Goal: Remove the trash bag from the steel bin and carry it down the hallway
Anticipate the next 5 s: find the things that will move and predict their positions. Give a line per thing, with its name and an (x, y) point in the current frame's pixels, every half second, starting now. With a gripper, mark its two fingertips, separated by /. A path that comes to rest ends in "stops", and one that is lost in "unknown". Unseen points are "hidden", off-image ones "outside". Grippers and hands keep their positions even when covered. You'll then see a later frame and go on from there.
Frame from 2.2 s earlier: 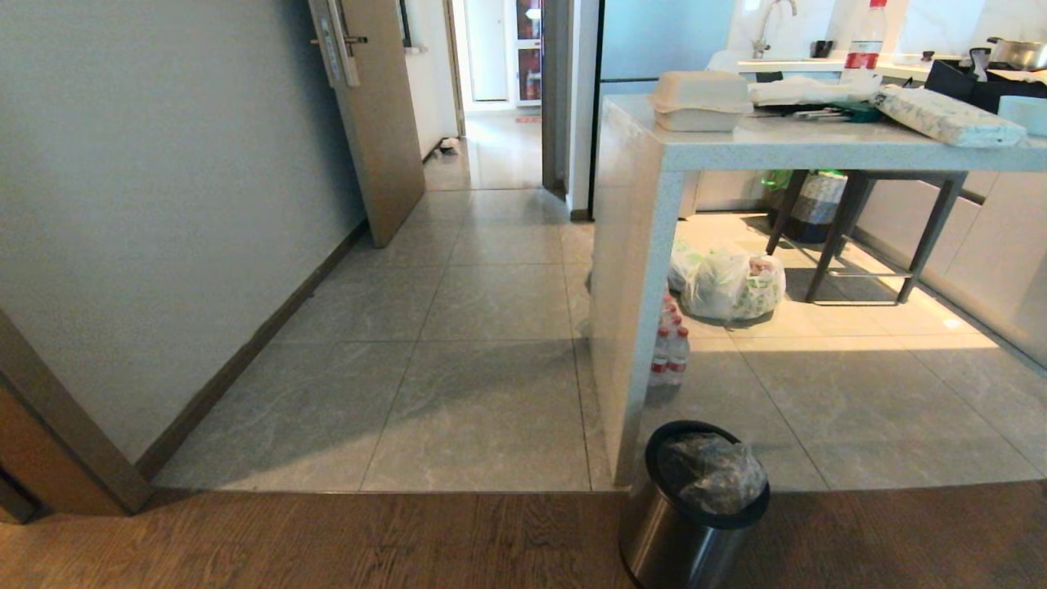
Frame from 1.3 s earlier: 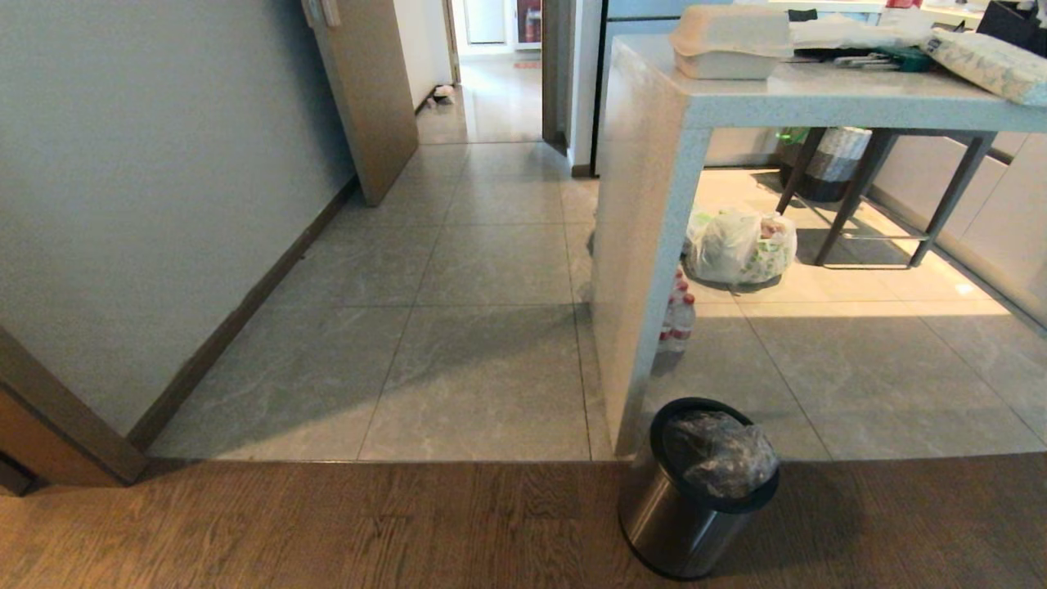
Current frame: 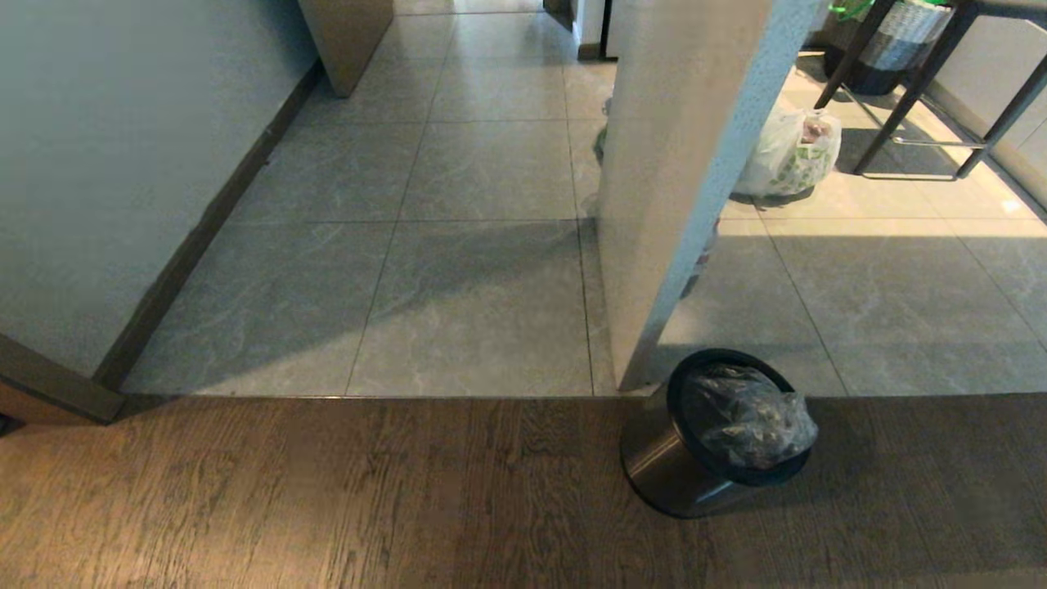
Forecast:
steel bin outer shell with black rim: (713, 432) (720, 417) (721, 414) stops
translucent plastic trash bag: (744, 419) (755, 407) stops
robot's right gripper: outside outside outside (969, 473)/(971, 472) (739, 430)/(766, 422) (660, 431)/(700, 419) (655, 422)/(696, 404) (667, 421)/(713, 402) (656, 420)/(704, 401) (645, 425)/(691, 406) (652, 419)/(676, 409)

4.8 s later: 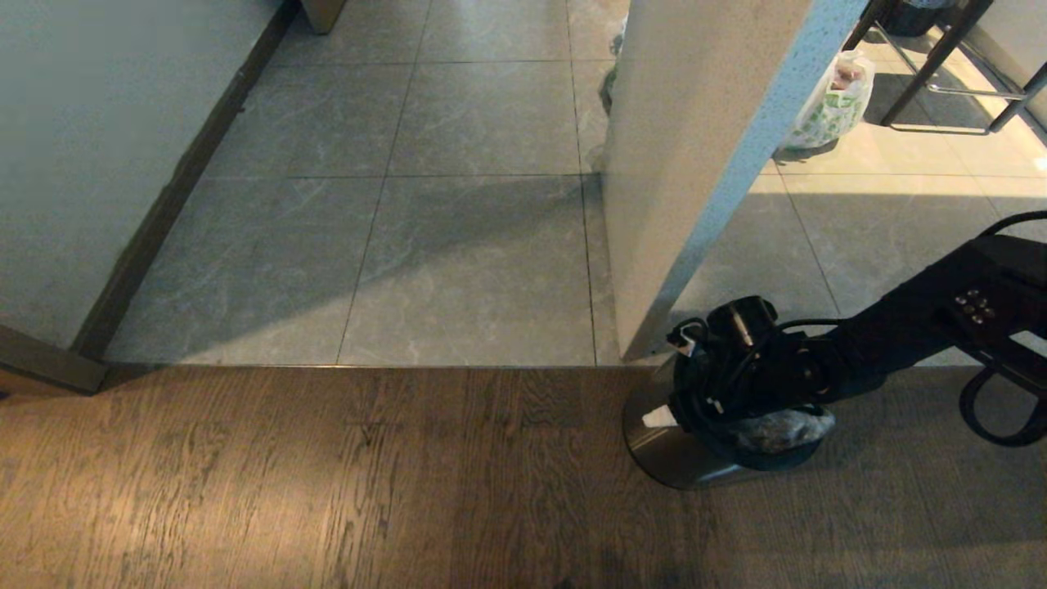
steel bin outer shell with black rim: (723, 409) (725, 409) (740, 402) (767, 389) (835, 349) (901, 313) (975, 344) (1004, 383) (980, 384) (966, 393) (951, 402)
robot's right gripper: (645, 423)/(678, 408) (664, 419)/(676, 413) (679, 412)/(691, 407) (709, 392)/(722, 384) (787, 340)/(800, 331) (924, 258)/(941, 254) (1038, 263)/outside (1035, 311)/outside (984, 328)/(1002, 332) (947, 354)/(964, 358) (925, 358)/(974, 371)

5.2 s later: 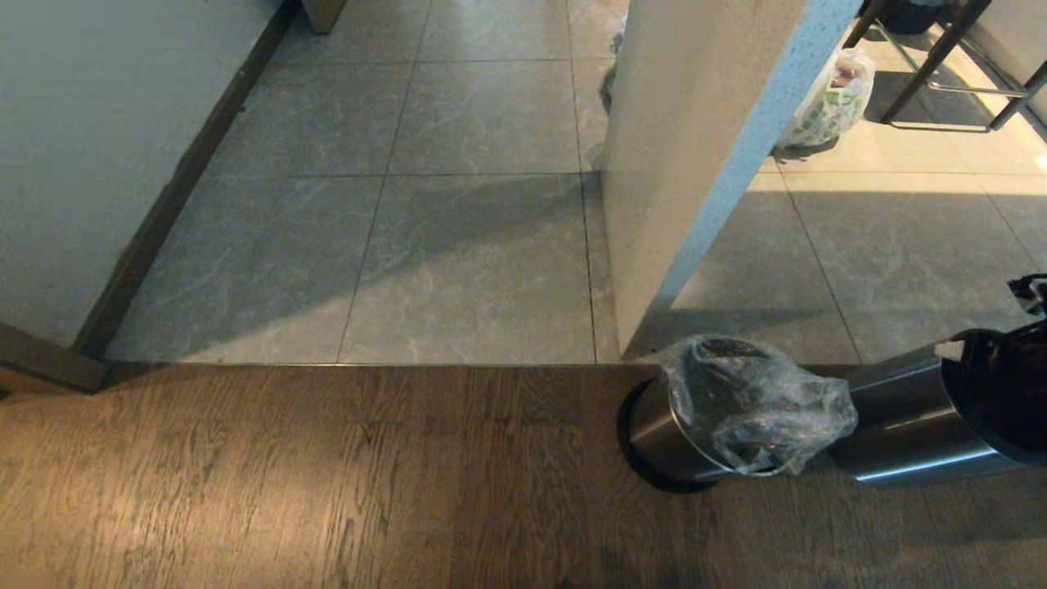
translucent plastic trash bag: (754, 406) (754, 406) (754, 406) (754, 406) (752, 407) (745, 406) (737, 406) (730, 406) (722, 405) (715, 404) (710, 404)
robot's right gripper: (934, 352)/(982, 364) (896, 376)/(898, 377) (843, 390)/(872, 398) (819, 396)/(873, 410) (792, 386)/(849, 401) (788, 394)/(795, 396) (780, 388)/(781, 388) (767, 397)/(768, 397) (722, 398)/(724, 397) (707, 409)/(717, 406) (682, 408)/(722, 400)

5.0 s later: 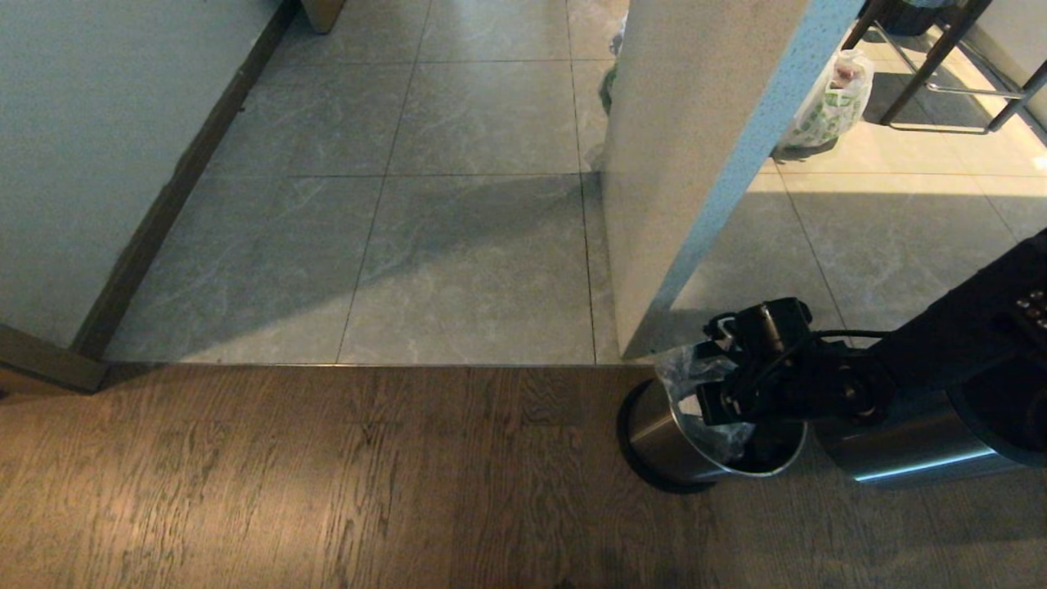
robot's right gripper: (682, 408)/(722, 400) (673, 414)/(726, 409) (668, 414)/(724, 410) (666, 417)/(723, 412) (678, 396)/(734, 387) (696, 390)/(753, 381) (710, 398)/(770, 389) (705, 406)/(767, 403) (693, 411)/(755, 409) (707, 402)/(768, 399) (726, 381)/(789, 377)

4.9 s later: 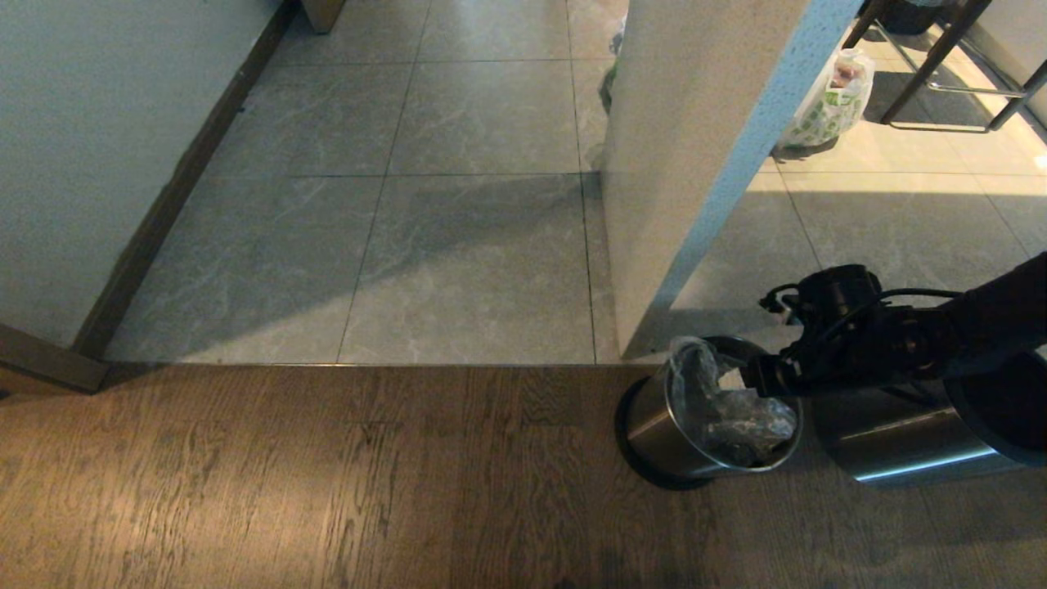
robot's right gripper: (723, 385)/(785, 381) (737, 372)/(804, 364) (694, 393)/(756, 378) (671, 408)/(730, 396) (671, 402)/(717, 396) (694, 402)/(695, 402) (681, 406)/(703, 403) (667, 408)/(710, 402) (672, 403)/(725, 397) (687, 382)/(742, 368) (717, 388)/(775, 371)

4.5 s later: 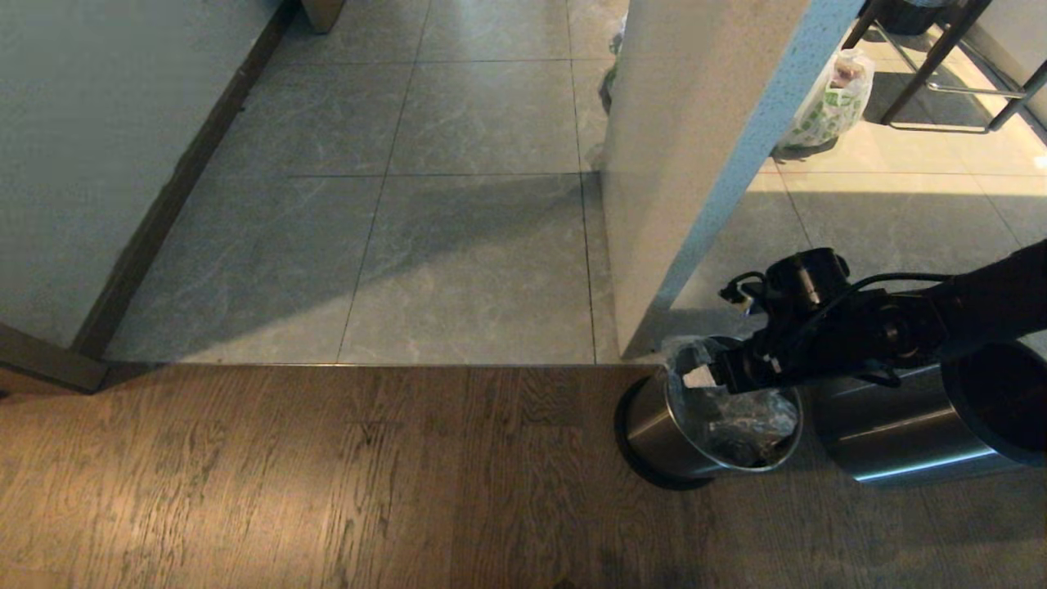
robot's right gripper: (685, 382)/(740, 369) (716, 388)/(774, 370) (714, 391)/(772, 372) (720, 397)/(776, 378) (708, 405)/(763, 385) (695, 406)/(749, 389) (693, 411)/(748, 396) (681, 411)/(734, 399) (676, 414)/(729, 401) (665, 424)/(716, 410) (659, 427)/(708, 412)

